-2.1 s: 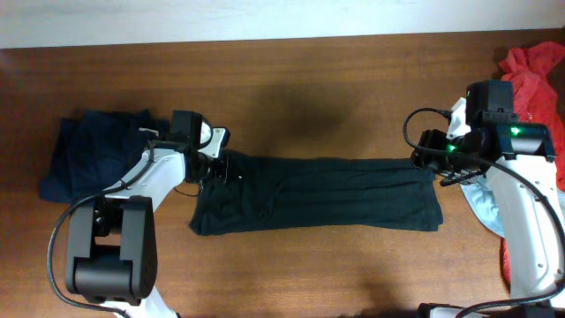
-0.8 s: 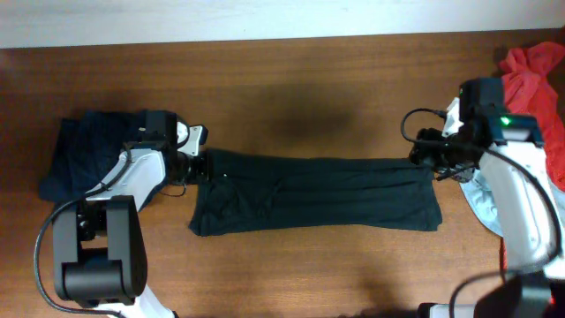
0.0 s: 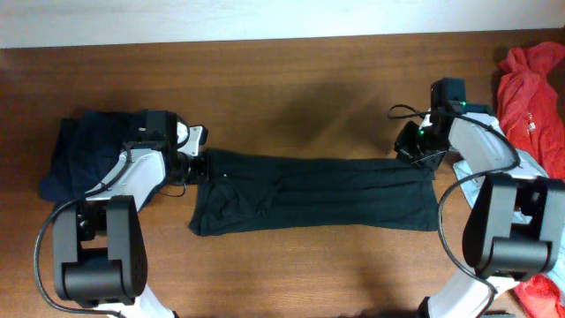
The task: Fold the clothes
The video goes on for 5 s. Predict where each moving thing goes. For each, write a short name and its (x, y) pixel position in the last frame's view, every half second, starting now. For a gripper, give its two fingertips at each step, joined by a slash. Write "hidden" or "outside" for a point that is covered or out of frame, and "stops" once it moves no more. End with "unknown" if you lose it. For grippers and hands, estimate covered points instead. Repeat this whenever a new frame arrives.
robot's left gripper: (212, 173)/(212, 173) (212, 173)/(212, 173) (212, 173)/(212, 173) (212, 172)/(212, 172) (212, 172)/(212, 172) (212, 172)/(212, 172) (212, 173)/(212, 173) (210, 179)/(216, 178) (199, 143)/(206, 143) (203, 151)/(211, 151) (204, 155)/(213, 155)
robot's right gripper: (397, 156)/(399, 158) (395, 175)/(395, 175) (423, 171)/(424, 171) (376, 169)/(376, 169) (378, 194)/(379, 194) (330, 159)/(330, 159) (333, 193)/(333, 193) (347, 176)/(347, 176) (413, 165)/(413, 165) (419, 163)/(436, 171) (418, 163)/(431, 169)

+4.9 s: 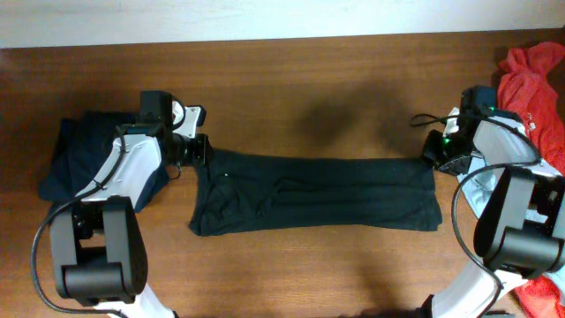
dark green garment: (313, 193) (313, 193) (313, 193) (314, 189) (315, 180) (315, 180) (315, 180) (312, 179) (294, 173) (282, 170) (282, 170)
robot's left gripper: (204, 154)/(213, 154) (204, 156)/(213, 155) (205, 156)/(213, 156) (213, 162)/(213, 162) (209, 154)/(209, 154) (200, 142)/(212, 141) (208, 143)/(212, 143) (230, 169)/(230, 169) (204, 154)/(204, 154) (197, 153)/(209, 153) (179, 104)/(196, 103)
robot's right gripper: (419, 160)/(434, 167) (423, 166)/(424, 167) (424, 167)/(424, 167) (425, 168)/(425, 168) (431, 153)/(431, 153) (414, 149)/(426, 154) (454, 143)/(466, 152) (454, 149)/(466, 159) (452, 148)/(466, 161) (414, 165)/(433, 178) (388, 167)/(402, 176)

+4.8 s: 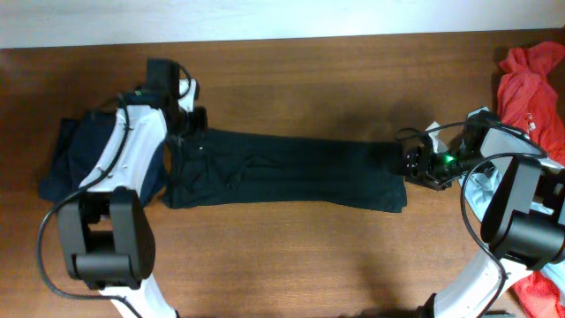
dark green garment: (282, 170) (282, 170) (284, 170) (284, 170) (284, 170) (284, 170) (300, 171) (334, 172) (339, 169) (314, 170) (302, 170)
robot's left gripper: (189, 129)/(203, 128) (166, 86)/(186, 86) (166, 94)/(186, 93) (166, 94)/(186, 94) (166, 94)/(186, 94) (166, 93)/(186, 93) (166, 93)/(186, 93) (166, 93)/(186, 93) (152, 89)/(174, 89) (126, 82)/(151, 81) (127, 84)/(151, 82)
robot's right gripper: (390, 170)/(406, 179) (383, 169)/(394, 176) (380, 176)/(384, 178) (392, 171)/(406, 180) (404, 168)/(419, 179) (379, 172)/(391, 178) (387, 180)/(387, 180) (441, 172)/(442, 172) (434, 133)/(434, 133) (342, 138)/(343, 137) (291, 159)/(291, 158)

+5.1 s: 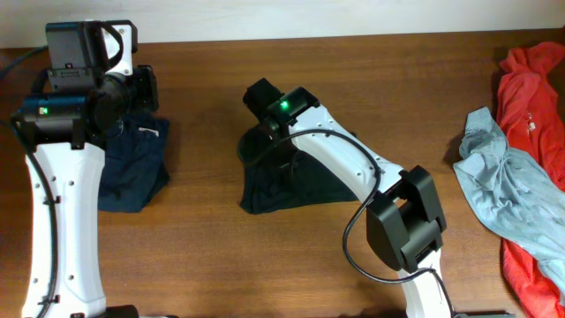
dark green garment: (301, 170) (301, 170) (301, 170) (301, 170) (301, 170) (295, 174) (289, 180) (284, 187) (282, 188) (290, 184) (300, 178)
robot's left gripper: (127, 84)/(151, 82) (127, 84)/(151, 82) (127, 84)/(151, 82) (127, 85)/(152, 83) (132, 92)/(156, 91) (134, 94)/(159, 92) (135, 96)/(159, 94) (195, 129)/(209, 129) (230, 176)/(242, 177) (232, 185)/(244, 187) (236, 200)/(237, 200)
robot's right gripper: (286, 158)/(287, 158) (262, 160)/(281, 152) (296, 146)/(300, 145) (263, 204)/(266, 203) (257, 197)/(257, 197) (263, 188)/(263, 188) (247, 199)/(247, 199) (324, 148)/(324, 148) (328, 153)/(328, 153) (331, 141)/(331, 141) (346, 134)/(347, 134)

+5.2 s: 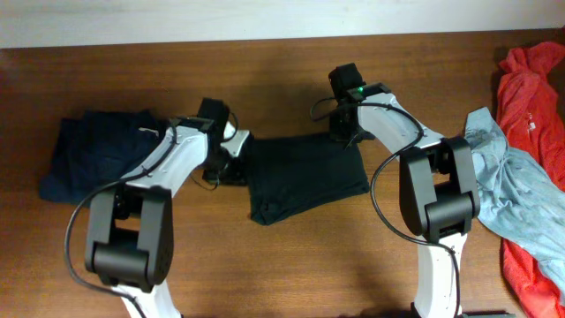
robot's left gripper: (246, 183)/(246, 183) (270, 175)/(270, 175) (263, 191)/(263, 191) (259, 188)/(259, 188) (258, 140)/(262, 141) (258, 153)/(259, 153) (256, 152)/(256, 152) (255, 152)/(256, 152) (255, 151)/(256, 152) (247, 112)/(260, 116) (213, 66)/(233, 70)
robot's right gripper: (349, 136)/(349, 136) (349, 137)/(349, 137) (352, 122)/(352, 122) (364, 131)/(365, 132) (371, 148)/(372, 148) (354, 188)/(354, 188) (373, 197)/(373, 197) (344, 167)/(344, 167) (351, 192)/(351, 192) (339, 166)/(363, 167) (352, 152)/(379, 153)

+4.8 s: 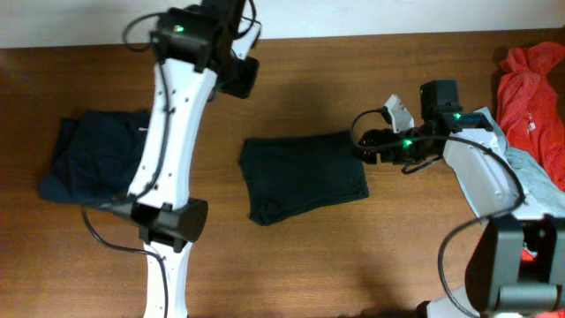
dark green garment: (303, 176) (303, 176) (302, 176) (322, 175) (346, 173) (322, 178) (313, 182) stops
robot's left gripper: (226, 79)/(243, 84) (184, 55)/(208, 59) (126, 59)/(158, 63) (132, 62)/(163, 66) stops
robot's right gripper: (353, 152)/(381, 153) (346, 161)/(370, 164) (334, 170)/(343, 171) (366, 173)/(367, 173) (374, 160)/(375, 160) (325, 173)/(326, 173) (311, 180)/(313, 179) (297, 187)/(302, 184) (295, 202)/(310, 194) (280, 195)/(299, 186) (296, 172)/(297, 171)

